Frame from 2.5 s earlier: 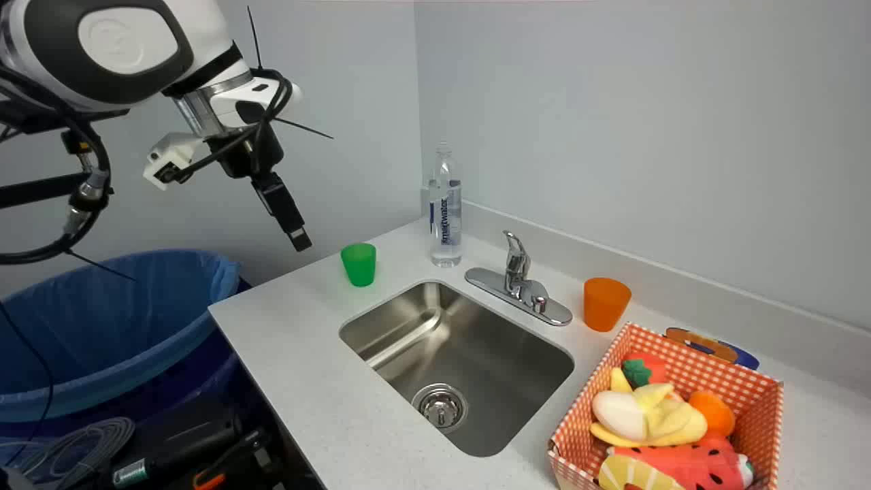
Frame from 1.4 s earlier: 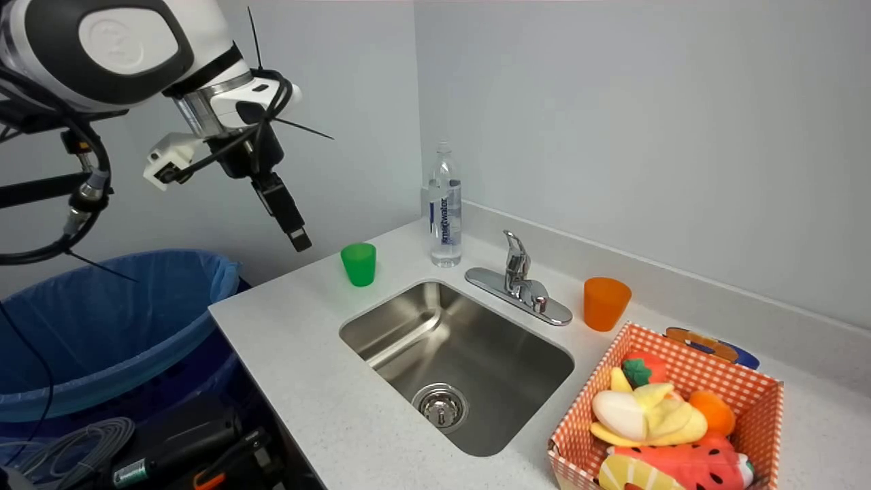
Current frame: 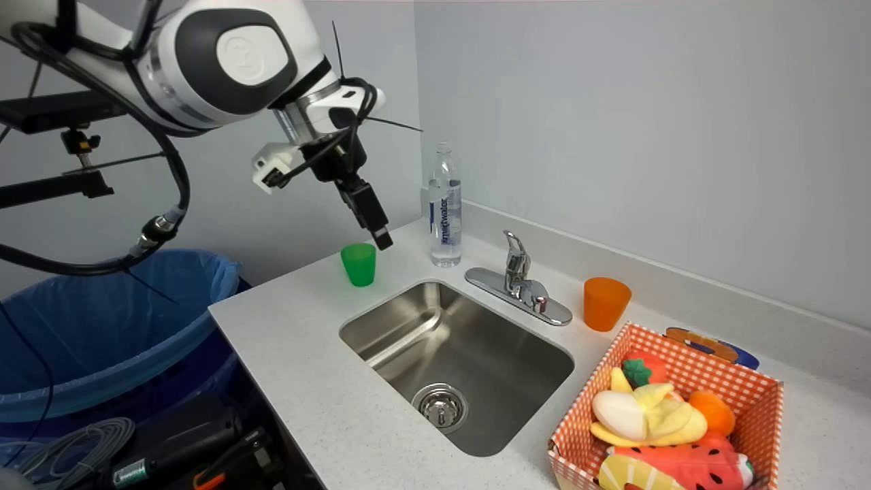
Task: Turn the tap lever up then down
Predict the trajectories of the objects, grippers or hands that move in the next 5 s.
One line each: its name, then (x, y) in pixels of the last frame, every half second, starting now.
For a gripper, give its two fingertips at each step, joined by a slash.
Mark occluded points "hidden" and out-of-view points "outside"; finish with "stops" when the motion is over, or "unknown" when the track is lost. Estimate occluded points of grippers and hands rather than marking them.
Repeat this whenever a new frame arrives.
gripper: (384, 246)/(367, 226) (419, 244)/(403, 224) (420, 243)/(403, 224) (430, 250)/(414, 230) (475, 241)/(456, 221) (506, 230)/(482, 213) (514, 226)/(489, 210) (529, 185)/(501, 171) (554, 199)/(527, 184) (543, 223)/(525, 212) (526, 236)/(524, 234)

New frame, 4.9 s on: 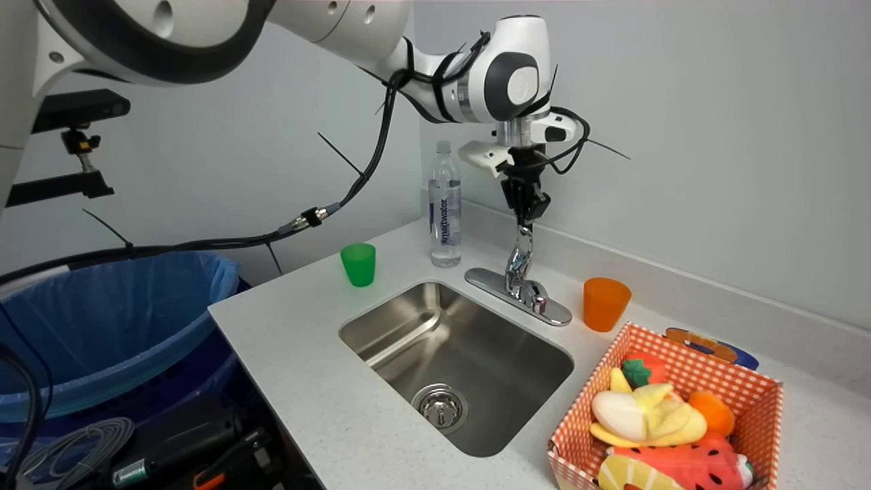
gripper: (528, 234)/(524, 232) (519, 238)/(519, 238) (526, 224)/(526, 224) (552, 227)/(551, 227) (533, 230)/(533, 230) (512, 231)/(512, 231) (492, 252)/(492, 252) (490, 222)/(490, 222) (524, 230)/(524, 229) (504, 258)/(504, 257) (496, 263)/(496, 263)

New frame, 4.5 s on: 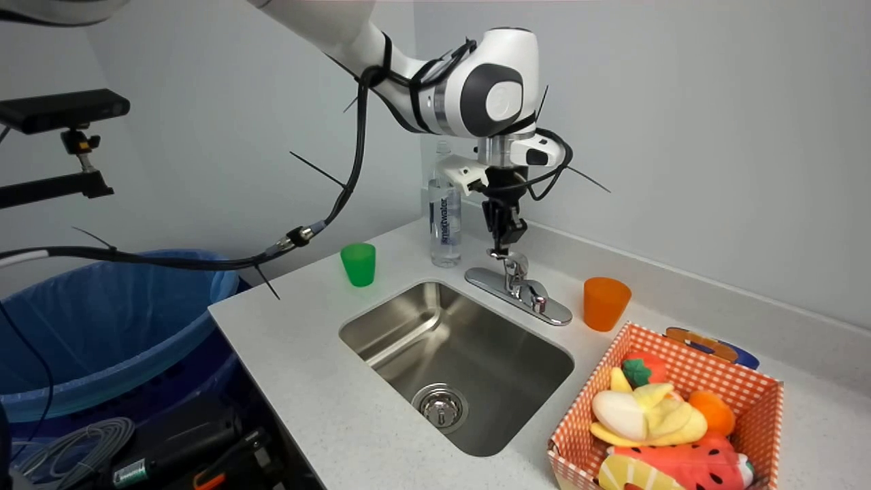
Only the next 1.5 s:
gripper: (502, 259)/(502, 258) (496, 263)/(496, 263) (497, 255)/(497, 255) (495, 227)/(495, 226)

